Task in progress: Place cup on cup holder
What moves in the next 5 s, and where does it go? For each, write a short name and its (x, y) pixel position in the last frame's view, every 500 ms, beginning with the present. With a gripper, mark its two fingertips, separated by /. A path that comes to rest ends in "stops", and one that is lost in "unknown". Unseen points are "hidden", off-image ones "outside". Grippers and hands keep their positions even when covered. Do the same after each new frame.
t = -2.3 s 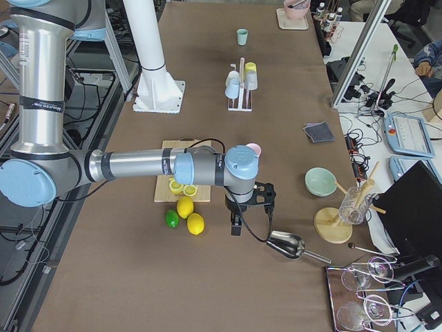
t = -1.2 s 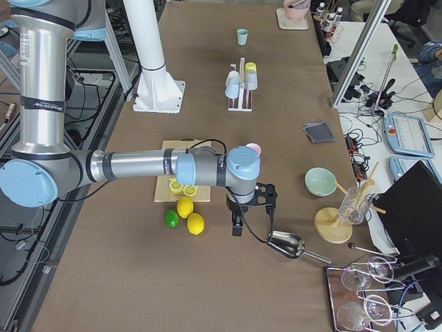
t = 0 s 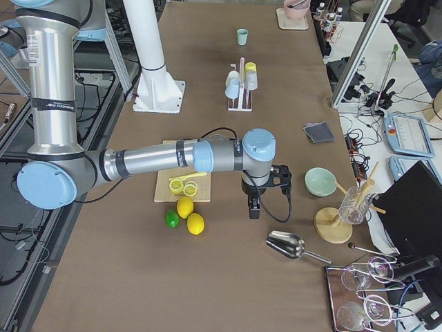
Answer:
robot's left gripper: outside outside (259, 2)/(257, 9) (261, 8)/(258, 15) (261, 16)/(258, 23) (256, 23)/(254, 30) (254, 27)/(252, 34) (250, 32)/(249, 38) (248, 34)/(246, 41) stops
robot's right gripper: (250, 192)/(252, 216) (252, 168)/(258, 188) (254, 146)/(265, 161) (257, 134)/(272, 145) (263, 128)/(279, 137) (257, 130)/(274, 137) (250, 134)/(267, 141) (245, 139)/(261, 145) (242, 142)/(259, 147) (241, 146)/(258, 151) (242, 148)/(259, 153)

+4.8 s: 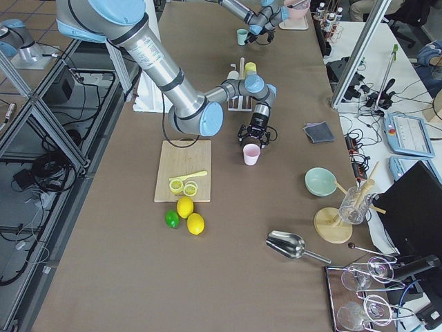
mint green cup: (242, 37) (242, 37) (242, 37) (242, 37) (242, 37) (242, 37) (242, 35) (242, 32) (243, 24) (245, 19) (247, 20)
robot's left gripper: (246, 36)/(244, 43) (245, 37)/(243, 43) (244, 37)/(242, 44) (243, 37)/(241, 44) (242, 37)/(240, 43) (242, 37)/(239, 43) (240, 37)/(239, 42) (241, 33)/(239, 38) (243, 25)/(240, 29) (245, 20)/(242, 26) (242, 19)/(239, 24)
robot's right gripper: (241, 147)/(258, 153) (243, 150)/(260, 155) (243, 153)/(261, 158) (243, 155)/(260, 159) (243, 157)/(260, 161) (243, 158)/(260, 162) (242, 159)/(260, 164) stops

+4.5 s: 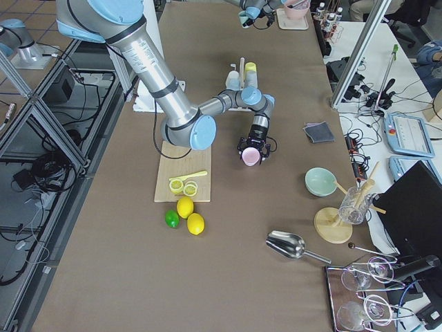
pink cup: (251, 156) (251, 156) (251, 156) (251, 156) (253, 154) (259, 144) (263, 135) (263, 133) (262, 131) hidden hidden
mint green cup: (245, 19) (247, 20) (249, 20) (253, 22) (261, 25) (265, 23) (268, 22) (267, 22) (262, 25) (252, 32) (241, 38)
robot's left gripper: (245, 20)/(242, 26) (242, 19)/(239, 24) (243, 17)/(239, 23) (256, 22)/(250, 29) (265, 25)/(259, 32) (270, 24)/(264, 32) (273, 19)/(268, 26) (274, 19)/(268, 25) (268, 26)/(261, 32) (257, 33)/(250, 38) (248, 35)/(241, 40)
robot's right gripper: (241, 161)/(258, 165) (241, 161)/(258, 165) (241, 161)/(258, 166) (241, 161)/(258, 166) (243, 161)/(257, 165) (251, 151)/(265, 155) (254, 137)/(268, 143) (255, 136)/(268, 143) (256, 126)/(269, 132) (261, 122)/(275, 126) (267, 117)/(281, 119)

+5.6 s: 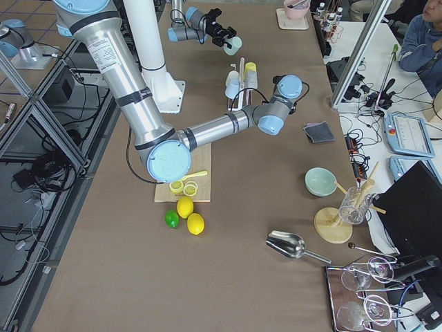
pink cup: hidden hidden hidden hidden hidden (267, 70) (263, 69) (257, 68) stops
mint green cup: (233, 46) (233, 47) (233, 49) (234, 50) (234, 51) (235, 55) (236, 56) (236, 57) (236, 58) (237, 59) (235, 63)
robot's left gripper: (239, 42)/(232, 48) (239, 45)/(232, 51) (240, 47)/(233, 53) (240, 45)/(232, 51) (241, 48)/(234, 54) (241, 51)/(234, 57) (242, 52)/(235, 58) (242, 53)/(235, 60) (242, 54)/(236, 61) stops
robot's right gripper: (267, 112)/(281, 113) (266, 111)/(280, 111) (269, 100)/(283, 100) (268, 86)/(282, 89) (264, 81)/(278, 84) (263, 74)/(276, 77) (249, 66)/(262, 67) (245, 67)/(258, 67) (253, 67)/(265, 68) stops

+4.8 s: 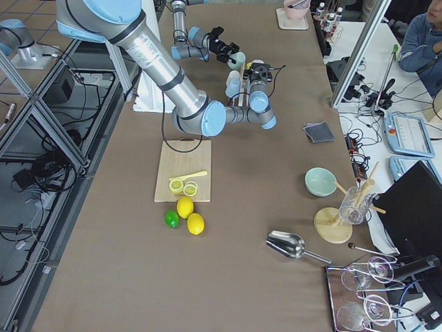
pink cup: (256, 68) (256, 70) (255, 71) (254, 72) (253, 75) (252, 79) (251, 83) (251, 85) stops
robot's left gripper: (243, 57)/(236, 63) (242, 55)/(233, 64) (244, 51)/(235, 59) (249, 32)/(240, 41) (263, 15)/(254, 27) (279, 13)/(270, 25) (280, 18)/(272, 30) (277, 20)/(271, 31) (262, 13)/(259, 22) (250, 8)/(249, 15) outside/(246, 0)
robot's right gripper: (251, 68)/(263, 69) (250, 69)/(263, 71) (250, 70)/(262, 71) (249, 70)/(261, 72) (247, 71)/(259, 72) (246, 72)/(258, 73) (246, 73)/(258, 74) (247, 73)/(259, 74) (245, 73)/(261, 75) (249, 73)/(265, 75) (257, 68)/(274, 71)

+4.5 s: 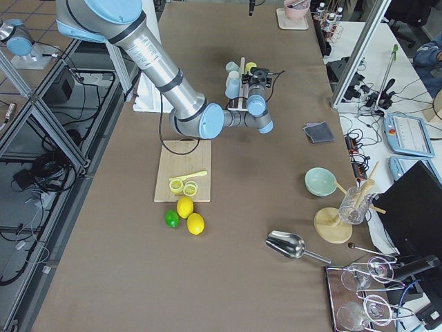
robot's left gripper: (250, 8)/(249, 15) outside/(246, 0) outside outside outside outside outside outside outside outside outside
robot's right gripper: (249, 73)/(265, 75) (257, 68)/(274, 71) (260, 68)/(277, 70) (270, 70)/(287, 73) (283, 73)/(299, 81) (297, 88)/(309, 100) (304, 118)/(312, 131) (305, 144)/(310, 160) (273, 153)/(274, 171) (244, 177)/(245, 197) (223, 214)/(228, 238)

